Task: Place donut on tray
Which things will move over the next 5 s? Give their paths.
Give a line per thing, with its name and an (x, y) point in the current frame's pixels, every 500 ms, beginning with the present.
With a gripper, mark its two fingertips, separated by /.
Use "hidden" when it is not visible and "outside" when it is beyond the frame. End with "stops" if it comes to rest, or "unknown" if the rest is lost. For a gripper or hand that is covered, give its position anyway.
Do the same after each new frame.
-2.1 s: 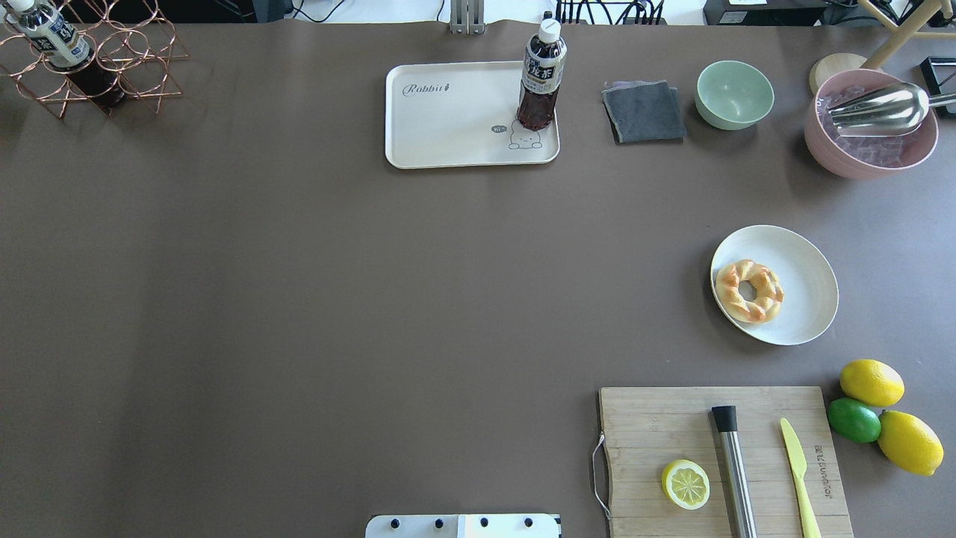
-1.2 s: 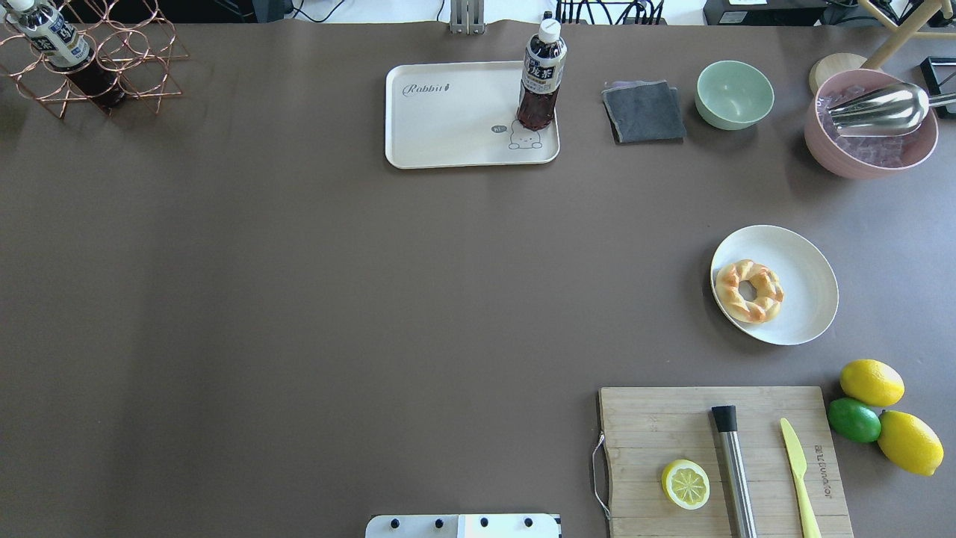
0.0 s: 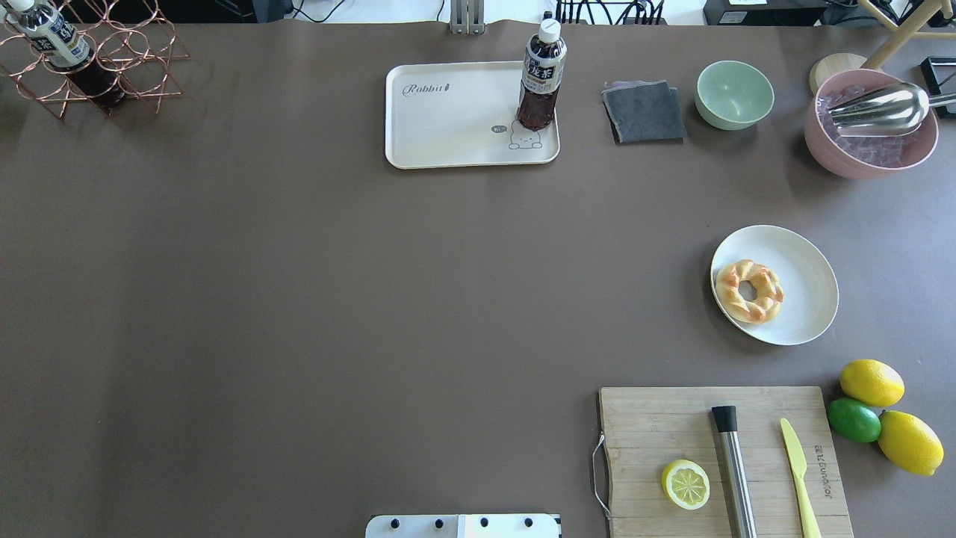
white round plate: (774, 285) (774, 285) (774, 285) (774, 285) (774, 285) (774, 285) (767, 277) (735, 249) (675, 209) (551, 168) (432, 163)
golden twisted donut: (750, 291) (750, 291) (750, 291) (750, 291) (750, 291) (750, 291) (745, 273) (715, 237) (657, 197) (541, 153) (432, 145)
robot's left gripper: outside outside outside outside outside outside outside outside outside (32, 139)/(76, 122) (172, 168)/(216, 141)
robot's right gripper: outside outside (950, 214)/outside (870, 235)/(919, 245) (821, 253)/(868, 265) (818, 272)/(859, 283) (811, 283)/(824, 288) (799, 279)/(802, 280) (737, 226)/(739, 227) (609, 186)/(611, 187) (467, 194)/(470, 196)

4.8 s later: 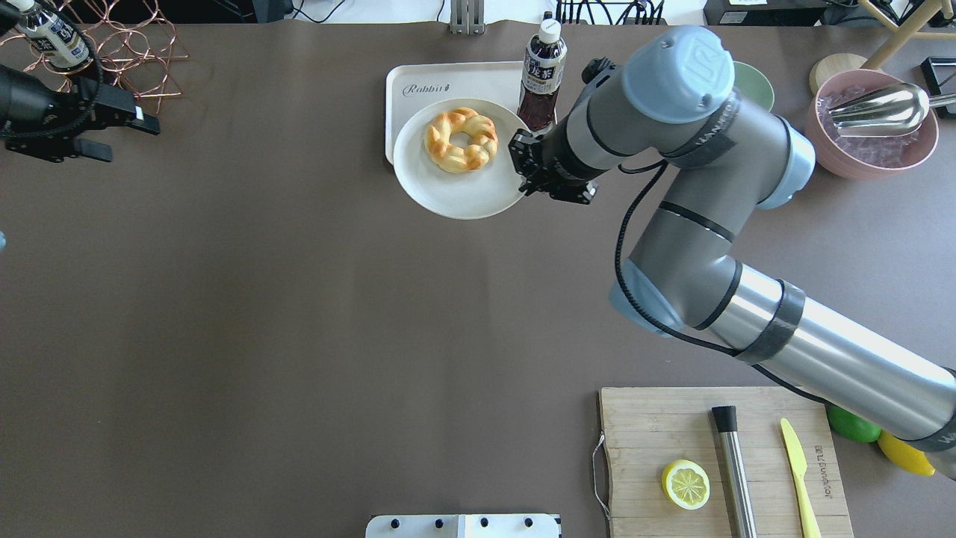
white round plate: (463, 158) (385, 171) (336, 179) (332, 179) (329, 173) (329, 175) (350, 166) (388, 123) (429, 75) (452, 86) (461, 97)
golden twisted donut: (460, 140) (389, 152) (345, 160) (341, 160) (336, 154) (336, 154) (354, 147) (387, 108) (421, 63) (442, 73) (451, 86)
robot's left gripper: (115, 152)/(159, 129) (225, 187)/(269, 159) (245, 197)/(285, 174) (264, 195)/(273, 190) (265, 195)/(270, 193) (267, 195)/(268, 194) (285, 189)/(286, 188) (337, 144)/(339, 143) (381, 108)/(382, 107) (408, 117)/(409, 116) (391, 139)/(413, 122)
robot's right gripper: (517, 186)/(520, 187) (416, 204)/(418, 206) (393, 215)/(396, 216) (389, 214)/(391, 215) (387, 209)/(390, 211) (387, 202)/(396, 209) (386, 180)/(430, 210) (467, 153)/(527, 183) (593, 134)/(653, 149) (659, 134)/(719, 141) (677, 132)/(737, 139)

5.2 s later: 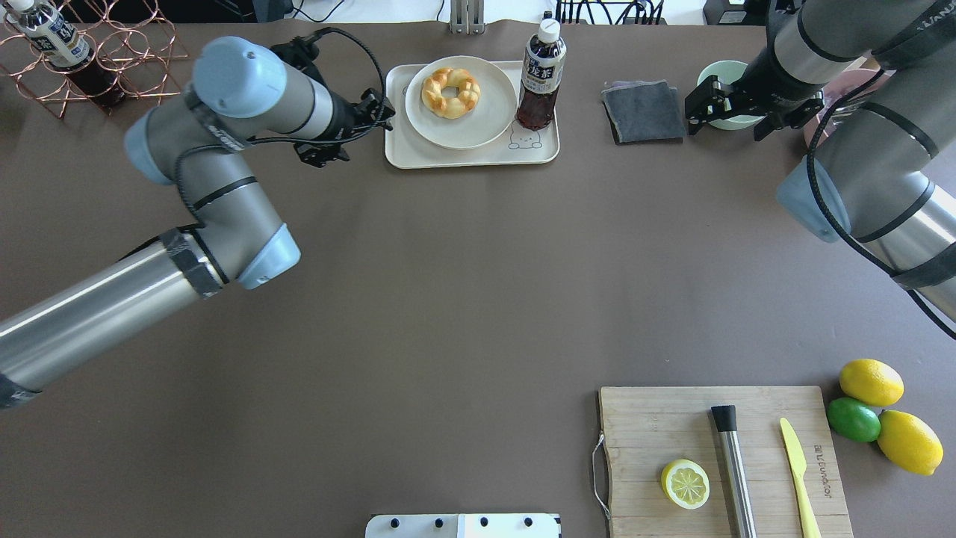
robot's left gripper: (352, 153)/(389, 127) (174, 177)/(229, 159) outside/(7, 182) outside outside outside outside outside outside outside outside
robot's right gripper: (690, 130)/(750, 135) (783, 116)/(843, 115) (948, 118)/outside outside outside stops

